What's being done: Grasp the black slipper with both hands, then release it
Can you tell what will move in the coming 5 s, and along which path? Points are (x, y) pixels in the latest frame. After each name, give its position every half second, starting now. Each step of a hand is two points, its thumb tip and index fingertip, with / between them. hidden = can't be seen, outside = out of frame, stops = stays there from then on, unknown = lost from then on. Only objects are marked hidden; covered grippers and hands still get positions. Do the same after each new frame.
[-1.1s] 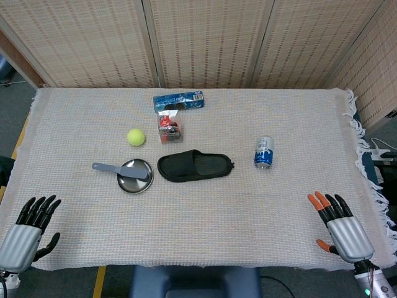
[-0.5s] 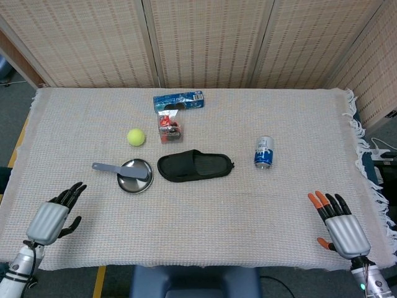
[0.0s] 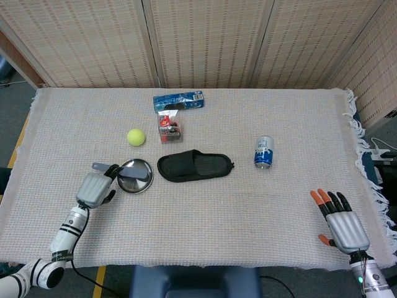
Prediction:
gray shoe brush: (122, 171) (122, 171) (122, 171) (120, 174) (120, 174) (120, 172) (124, 169) (143, 169) (153, 166) (154, 163) (156, 163)
left robot hand: (114, 191)/(123, 168) (125, 183)/(133, 161) (127, 182)/(133, 165) (127, 181)/(133, 165) (127, 180)/(134, 165) (129, 178)/(135, 163) (134, 176)/(139, 161) (151, 176)/(156, 161) (160, 175)/(166, 160) (161, 173)/(167, 158) (163, 173)/(169, 158)
right robot hand: (319, 236)/(311, 192) (321, 235)/(313, 191) (321, 237)/(313, 193) (320, 238)/(312, 194) (310, 230)/(301, 189) (259, 200)/(244, 172) (230, 187)/(216, 165) (224, 186)/(211, 164) stops

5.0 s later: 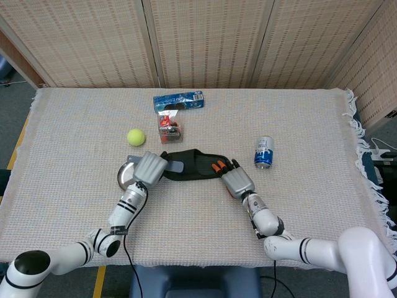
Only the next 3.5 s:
gray shoe brush: (156, 163) (157, 161) (151, 161) (154, 166) (122, 168) (115, 175) stops
left robot hand: (163, 173)/(169, 158) (164, 171)/(171, 156) (158, 169)/(166, 154) (161, 175)/(169, 160) (132, 176)/(137, 159) (125, 183)/(132, 166) (124, 187)/(134, 166) (120, 193)/(131, 166)
right robot hand: (227, 188)/(213, 165) (227, 188)/(213, 165) (227, 188)/(213, 165) (228, 188)/(213, 163) (230, 187)/(213, 156) (237, 184)/(220, 151) (246, 191)/(230, 157) (259, 197)/(244, 161)

